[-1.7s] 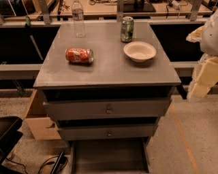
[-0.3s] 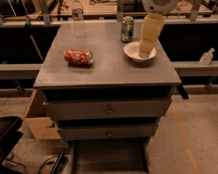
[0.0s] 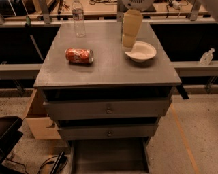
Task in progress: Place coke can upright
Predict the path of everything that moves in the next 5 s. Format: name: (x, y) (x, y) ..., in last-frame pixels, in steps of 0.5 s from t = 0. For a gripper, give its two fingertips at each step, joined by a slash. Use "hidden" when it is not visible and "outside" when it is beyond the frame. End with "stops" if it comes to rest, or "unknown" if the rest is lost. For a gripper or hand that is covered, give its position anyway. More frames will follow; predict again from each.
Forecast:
robot gripper: (126, 51)/(128, 16) (117, 49)/(119, 15) (106, 49)/(107, 16) (94, 52)/(95, 20) (83, 58)/(84, 29) (78, 64)/(79, 36) (75, 68)/(77, 41) (73, 69)/(76, 44) (74, 69)/(77, 46) (74, 67)/(77, 49) (73, 65)/(76, 51)

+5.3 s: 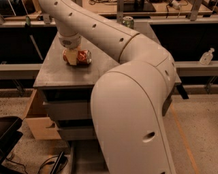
red coke can: (77, 57) (78, 54) (78, 49) (77, 47) (77, 46) (74, 54) (71, 61) (71, 49) (72, 41) (72, 42) (72, 48)
robot gripper: (73, 65)/(76, 51) (74, 62)/(77, 48) (74, 57)/(77, 43) (71, 53)/(75, 40) (68, 51)/(73, 39) (65, 59)/(71, 47) (61, 66)/(69, 53) (61, 52)/(73, 40) (61, 42)/(76, 31) (62, 42)/(76, 32) (61, 48)/(76, 39)

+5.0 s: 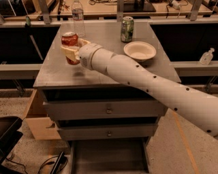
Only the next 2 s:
red coke can: (72, 48) (71, 49) (69, 51) (70, 53) (72, 55)
robot gripper: (61, 48)/(76, 39) (60, 50)/(75, 40) (59, 52)/(74, 41) (60, 54)/(75, 43) (62, 56)/(77, 46)

